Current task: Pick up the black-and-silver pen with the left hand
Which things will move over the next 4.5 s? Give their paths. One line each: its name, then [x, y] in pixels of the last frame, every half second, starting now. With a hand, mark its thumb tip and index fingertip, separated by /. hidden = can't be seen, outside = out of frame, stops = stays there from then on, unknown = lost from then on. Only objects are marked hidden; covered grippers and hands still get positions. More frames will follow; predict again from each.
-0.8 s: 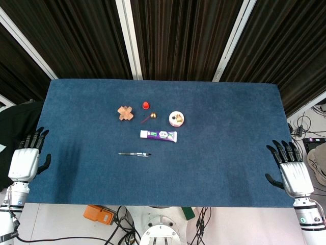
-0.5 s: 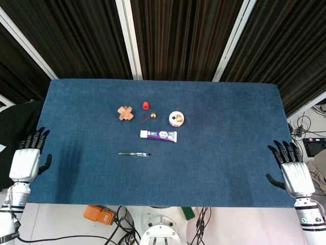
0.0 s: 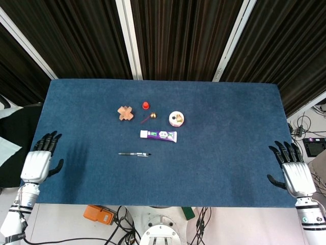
black-and-silver pen: [135, 154] [135, 154] [135, 154] [135, 154] [135, 155] [135, 156] [135, 156] [133, 154] [127, 148] [116, 139]
left robot hand: [62, 160]/[61, 134] [97, 162]/[102, 139] [118, 161]/[124, 145] [124, 160]/[128, 149] [130, 159]/[133, 150] [135, 159]/[138, 151] [136, 158]/[139, 152] [135, 156]/[137, 151] [128, 151]/[130, 146] [117, 142]/[119, 136]

